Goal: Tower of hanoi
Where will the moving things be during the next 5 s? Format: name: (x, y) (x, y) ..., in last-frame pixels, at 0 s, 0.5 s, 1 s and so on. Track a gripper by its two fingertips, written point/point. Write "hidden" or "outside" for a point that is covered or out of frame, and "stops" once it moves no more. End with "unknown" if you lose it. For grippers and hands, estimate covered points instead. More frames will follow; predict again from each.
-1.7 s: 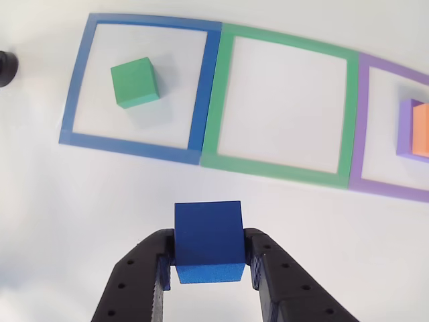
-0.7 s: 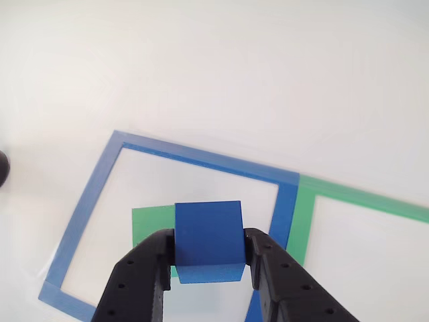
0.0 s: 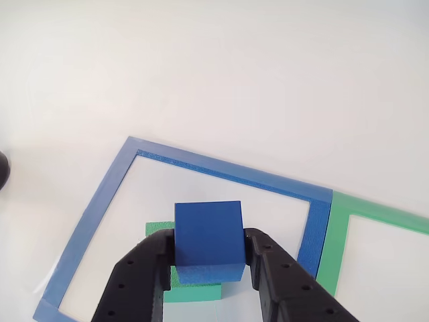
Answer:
small blue cube: (209, 241) (209, 241) (209, 241) (209, 241) (201, 258) (155, 305) (66, 224) (8, 215) hidden hidden hidden
orange block: hidden hidden hidden hidden hidden hidden (293, 115) (235, 103) (163, 145) (130, 186) (111, 217)
green cube: (183, 261) (189, 263) (195, 264) (199, 262) (193, 273) (154, 305) (72, 227) (11, 219) hidden hidden hidden
black robot gripper: (170, 231)/(248, 229) (170, 231)/(248, 229) (170, 231)/(248, 229) (170, 231)/(248, 229) (135, 231)/(247, 229) (172, 230)/(246, 229) (201, 232)/(246, 229) (172, 230)/(246, 229) (120, 231)/(246, 229) (40, 244)/(246, 229) (5, 277)/(246, 229)

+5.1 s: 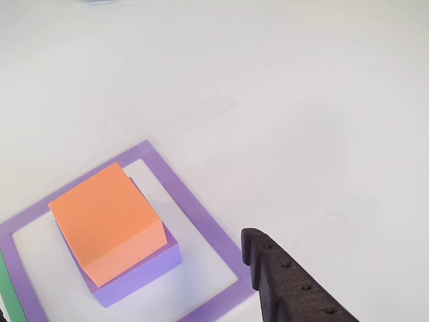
small blue cube: hidden hidden hidden hidden hidden hidden hidden hidden hidden (66, 166) (35, 158)
orange block: (108, 223) (93, 237) (142, 268) (160, 267) (175, 266) (179, 251) (182, 237) stops
green cube: hidden hidden hidden hidden hidden hidden hidden hidden (0, 284) (56, 195) (44, 166)
black robot gripper: (0, 285)/(246, 229) (0, 285)/(246, 229) (0, 285)/(246, 229) (0, 268)/(246, 229) (22, 247)/(246, 229) (63, 240)/(249, 229) (103, 233)/(252, 229) (111, 231)/(253, 229) stops

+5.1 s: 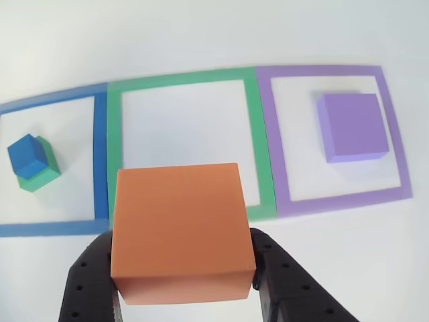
small blue cube: (27, 156) hidden hidden hidden hidden hidden (11, 231) (99, 85) (145, 69) (140, 129) (157, 179)
orange block: (183, 234) (183, 234) (183, 234) (183, 235) (181, 242) (188, 261) (217, 243) (264, 100) (301, 107) (339, 195) (382, 261)
green cube: (38, 164) hidden hidden hidden hidden hidden (23, 234) (103, 91) (145, 77) (140, 142) (156, 200)
black robot gripper: (111, 231)/(253, 229) (111, 231)/(253, 229) (111, 231)/(253, 229) (111, 231)/(252, 229) (104, 232)/(249, 229) (98, 233)/(246, 229) (176, 230)/(246, 229) (212, 233)/(246, 229) (206, 232)/(246, 229) (156, 231)/(246, 229) (70, 236)/(246, 229)

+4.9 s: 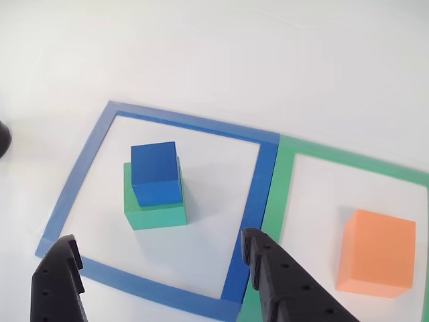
small blue cube: (156, 174) (160, 201) (155, 248) (176, 258) (203, 264) (210, 259) stops
orange block: (376, 254) (406, 290) (417, 315) (424, 318) (427, 321) (428, 321) hidden (342, 272) (249, 190) (144, 160) (57, 249)
green cube: (155, 194) (158, 224) (153, 268) (172, 280) (194, 286) (202, 282) (183, 284) (149, 239) (106, 185) (20, 193) hidden
black robot gripper: (70, 235)/(246, 229) (69, 236)/(246, 229) (69, 236)/(246, 229) (84, 235)/(246, 229) (125, 230)/(246, 229) (170, 231)/(248, 229) stops

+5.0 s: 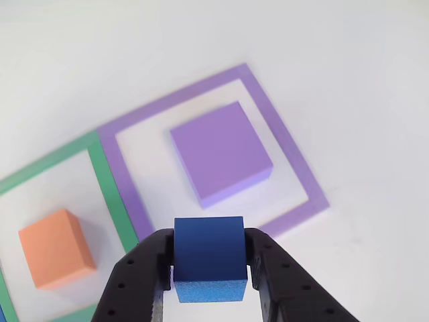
small blue cube: (210, 259) (210, 259) (210, 259) (210, 259) (210, 259) (210, 259) (208, 275) (236, 225) (280, 153) (320, 116) (357, 116)
orange block: (57, 249) (30, 319) (8, 320) hidden hidden hidden hidden hidden (118, 227) (184, 166) (235, 148)
green cube: hidden hidden hidden hidden hidden hidden hidden hidden hidden (67, 177) (106, 161)
black robot gripper: (170, 231)/(248, 229) (170, 231)/(248, 229) (170, 231)/(248, 229) (170, 231)/(248, 229) (170, 231)/(248, 229) (170, 231)/(248, 229) (124, 231)/(247, 229) (153, 231)/(246, 229) (203, 232)/(246, 229) (211, 233)/(246, 229) (212, 233)/(246, 229)

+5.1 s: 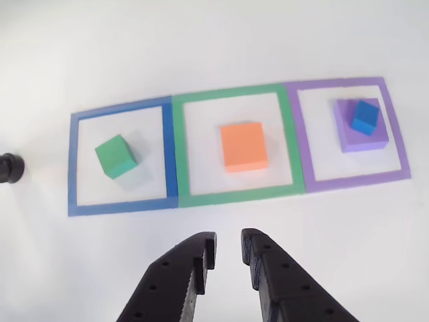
small blue cube: (365, 117) (417, 134) hidden hidden hidden hidden hidden hidden hidden hidden hidden
orange block: (244, 147) (290, 142) (345, 219) (391, 270) (421, 301) (426, 311) hidden hidden hidden hidden (336, 254)
green cube: (116, 157) (148, 130) (148, 174) (152, 207) (156, 235) (147, 239) (159, 251) (184, 282) (192, 288) (196, 287) (196, 287)
black robot gripper: (212, 233)/(246, 229) (146, 229)/(246, 229) (79, 237)/(246, 229) (43, 242)/(246, 229) (28, 245)/(246, 229) (24, 246)/(246, 229) (53, 241)/(246, 229) (102, 233)/(246, 229) (136, 230)/(247, 229) (143, 229)/(248, 229) (143, 229)/(248, 229)

